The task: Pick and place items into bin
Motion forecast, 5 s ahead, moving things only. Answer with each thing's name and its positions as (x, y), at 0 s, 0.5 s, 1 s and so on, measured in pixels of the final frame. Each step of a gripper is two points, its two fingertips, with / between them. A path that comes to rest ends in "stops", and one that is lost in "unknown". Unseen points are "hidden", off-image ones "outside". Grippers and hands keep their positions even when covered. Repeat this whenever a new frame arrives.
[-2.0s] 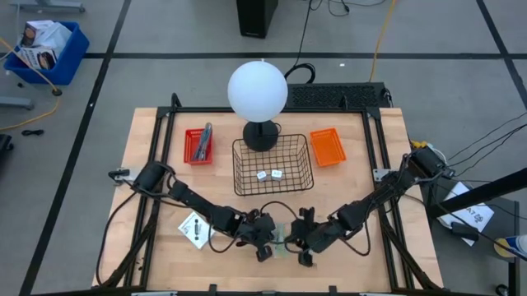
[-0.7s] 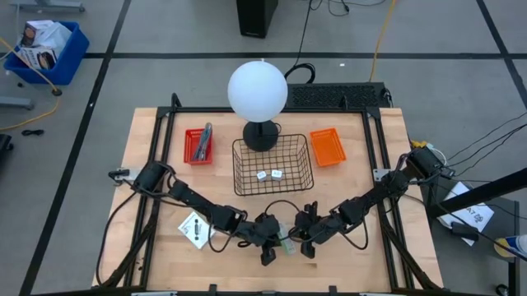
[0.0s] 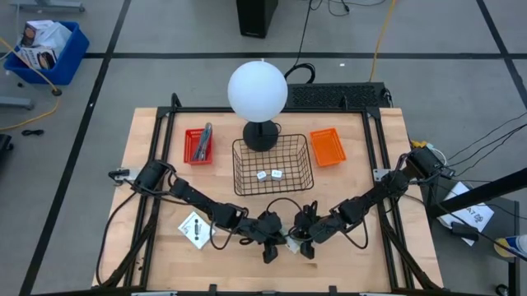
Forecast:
robot's left gripper: (286, 241)/(286, 242) (285, 243)/(285, 244) (284, 244)/(284, 245) (281, 247)/(282, 249) (278, 250)/(279, 251) (265, 256)/(265, 258) (238, 242)/(237, 244) (231, 252)/(230, 253) (229, 242)/(229, 244) (227, 227)/(226, 228) (227, 227)/(227, 229)
robot's right gripper: (288, 236)/(288, 236) (289, 237)/(289, 237) (289, 238)/(289, 238) (290, 236)/(290, 236) (301, 226)/(301, 226) (301, 224)/(301, 224) (294, 219)/(294, 219) (280, 222)/(280, 222) (282, 222)/(282, 222) (287, 228)/(287, 228) (283, 233)/(283, 233)

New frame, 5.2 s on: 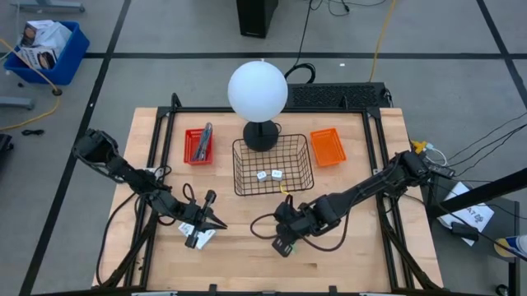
white package with green edge: (287, 239) (287, 239) (287, 239) (288, 237) (295, 222) (309, 190) (324, 158) (332, 139) (330, 141) (328, 144) (327, 146)
robot's right gripper: (281, 235)/(282, 234) (280, 237)/(287, 228) (279, 237)/(286, 228) (284, 237)/(287, 232) (290, 222)/(291, 220) (312, 176)/(314, 175) (327, 138)/(329, 137) (330, 131)/(331, 131) (327, 136)/(328, 135) (327, 139)/(328, 139) (326, 142)/(331, 141)

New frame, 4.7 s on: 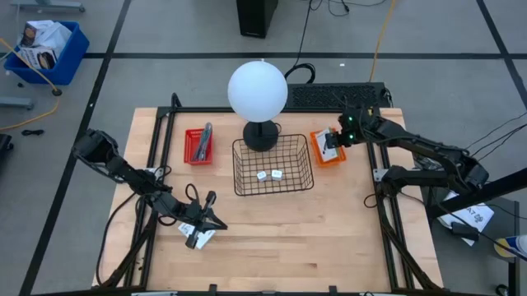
robot's left gripper: (228, 228)/(227, 229) (228, 228)/(227, 230) (228, 227)/(228, 229) (228, 227)/(227, 228) (228, 227)/(227, 228) (227, 227)/(226, 228) (219, 222)/(218, 223) (213, 223)/(211, 225) (213, 224)/(212, 225) (212, 225)/(211, 226) (213, 233)/(212, 234)
robot's right gripper: (327, 140)/(329, 140) (323, 139)/(330, 138) (318, 139)/(324, 137) (302, 163)/(304, 158) (294, 211)/(293, 210) (273, 243)/(273, 243) (239, 245)/(239, 245) (223, 241)/(223, 241) (216, 235)/(216, 235) (214, 231)/(214, 231) (219, 230)/(219, 230)

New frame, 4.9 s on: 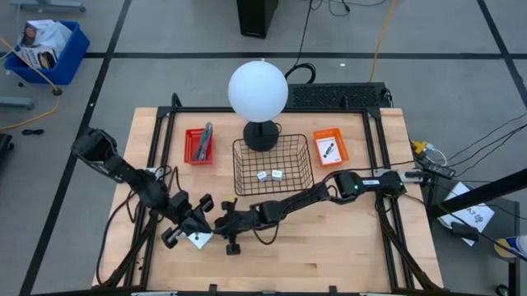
white package with black print: (197, 229) (197, 229) (197, 229) (198, 229) (211, 233) (235, 241) (244, 243) (244, 242) (252, 247) (273, 246) (282, 232)
robot's left gripper: (211, 231)/(210, 232) (222, 232)/(222, 232) (226, 232)/(226, 232) (207, 232)/(207, 232) (205, 230)/(205, 230) (235, 238)/(236, 239) (251, 237)/(251, 237) (235, 240)/(235, 240) (245, 249)/(245, 249) (264, 245)/(264, 245) (277, 232)/(278, 234)
robot's right gripper: (212, 233)/(212, 233) (239, 238)/(239, 238) (253, 241)/(253, 241) (266, 240)/(266, 240) (274, 235)/(274, 235) (289, 233)/(289, 233) (289, 236)/(289, 236) (293, 233)/(293, 233) stops

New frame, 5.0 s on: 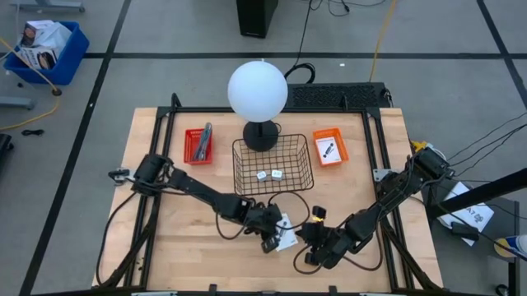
white package with black print: (282, 232) (282, 231) (282, 231) (282, 232) (283, 232) (284, 233) (287, 234) (292, 235) stops
robot's left gripper: (277, 232)/(278, 234) (277, 245)/(277, 246) (250, 241)/(250, 242) (224, 226)/(224, 226) (211, 212)/(210, 215) (211, 213)/(209, 216) (210, 215)/(209, 218) (209, 216)/(208, 219) stops
robot's right gripper: (296, 233)/(296, 233) (289, 242)/(289, 242) (286, 237)/(286, 237) (271, 230)/(273, 221) (261, 237)/(263, 229) (263, 228)/(268, 220) (267, 235)/(272, 229) (275, 232)/(279, 228) (276, 229)/(280, 225) (282, 231)/(286, 227) (280, 232)/(284, 228)

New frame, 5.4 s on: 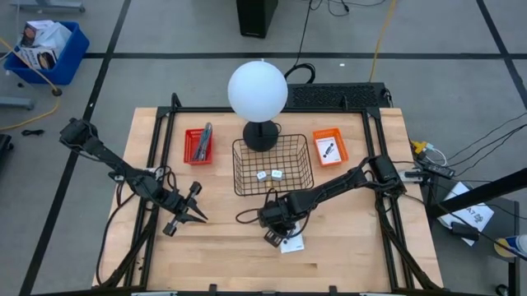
white package with black print: (291, 235) (280, 243) (288, 238) (295, 234) (303, 229) hidden (326, 183) (332, 152) stops
robot's right gripper: (279, 234)/(283, 229) (281, 234)/(281, 234) (279, 225)/(279, 225) (290, 222)/(290, 222) (301, 220)/(301, 220) (321, 206)/(321, 206) (330, 179)/(330, 179) (334, 150)/(334, 150) (334, 136)/(334, 136) (338, 145)/(339, 144) (341, 150)/(346, 144)

